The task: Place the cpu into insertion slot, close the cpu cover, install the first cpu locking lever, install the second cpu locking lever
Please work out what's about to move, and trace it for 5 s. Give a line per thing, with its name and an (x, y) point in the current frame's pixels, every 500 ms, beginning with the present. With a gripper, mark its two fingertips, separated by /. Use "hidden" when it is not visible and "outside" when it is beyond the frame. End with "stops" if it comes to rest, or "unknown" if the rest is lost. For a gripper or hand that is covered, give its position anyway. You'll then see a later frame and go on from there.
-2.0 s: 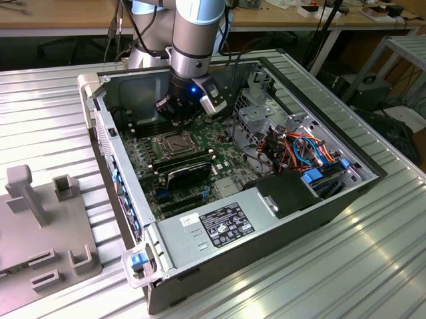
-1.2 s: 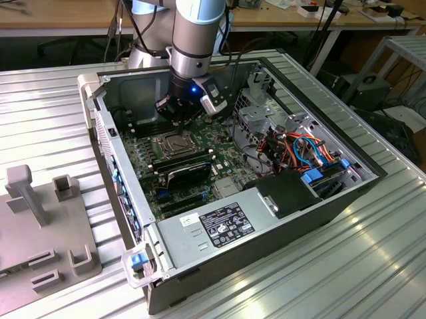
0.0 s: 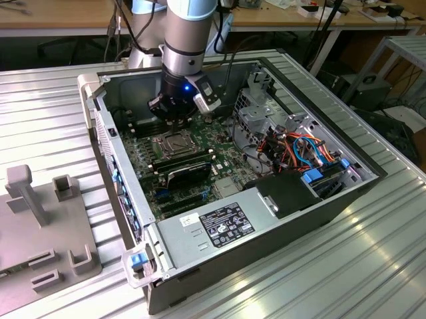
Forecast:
gripper: (175, 128)/(174, 128) (172, 128)/(171, 129) (170, 127)/(170, 127) (169, 126)/(168, 126) (168, 124)/(168, 124) (167, 122)/(167, 122) stops

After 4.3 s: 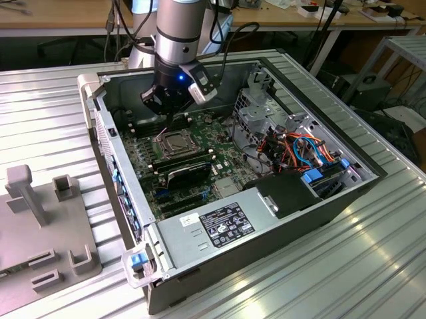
gripper: (169, 122)/(168, 122) (168, 121)/(168, 121) (169, 121)/(169, 121) (172, 120)/(171, 121) (174, 121)/(173, 121) (175, 121)/(175, 121) (176, 122)/(176, 122) (178, 122)/(177, 122) (178, 122)/(178, 122) stops

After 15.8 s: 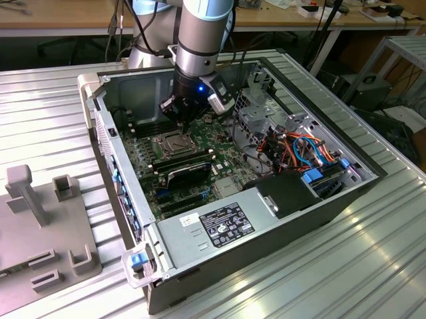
gripper: (184, 129)/(184, 129) (184, 129)/(184, 129) (184, 129)/(184, 129) (187, 129)/(187, 129) (191, 134)/(191, 134) (191, 134)/(191, 134) (191, 134)/(191, 134) (194, 135)/(193, 135) (196, 138)/(196, 138) (198, 140)/(198, 141) (198, 141)/(198, 141)

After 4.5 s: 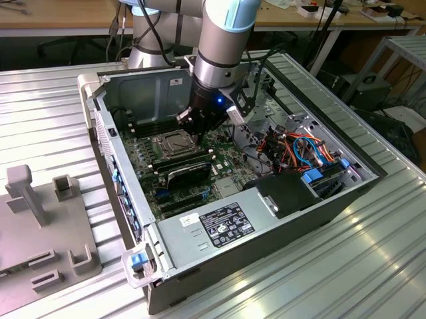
gripper: (198, 140)/(198, 141) (198, 141)/(198, 141) (200, 143)/(199, 143) (197, 145)/(197, 145) (194, 146)/(194, 146) (193, 146)/(193, 146) (192, 147)/(192, 147) (189, 147)/(189, 148) stops

